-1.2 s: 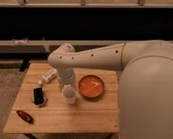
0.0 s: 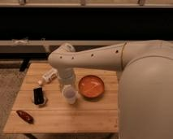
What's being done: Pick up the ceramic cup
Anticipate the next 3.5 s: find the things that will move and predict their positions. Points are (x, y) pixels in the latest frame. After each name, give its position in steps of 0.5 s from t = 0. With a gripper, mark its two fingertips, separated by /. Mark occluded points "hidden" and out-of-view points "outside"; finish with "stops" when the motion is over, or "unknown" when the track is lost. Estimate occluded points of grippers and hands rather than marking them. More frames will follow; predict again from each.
white cup: (70, 95) (70, 95) (70, 95) (70, 95) (70, 95) (69, 93) (68, 89) (67, 86)
robot's right gripper: (61, 92)/(78, 90) (61, 92)/(78, 90) (61, 91)/(78, 90) (70, 90)/(86, 90) (70, 94)/(86, 95) (69, 97)/(81, 97) (76, 96)/(77, 96) (74, 89)/(75, 89)

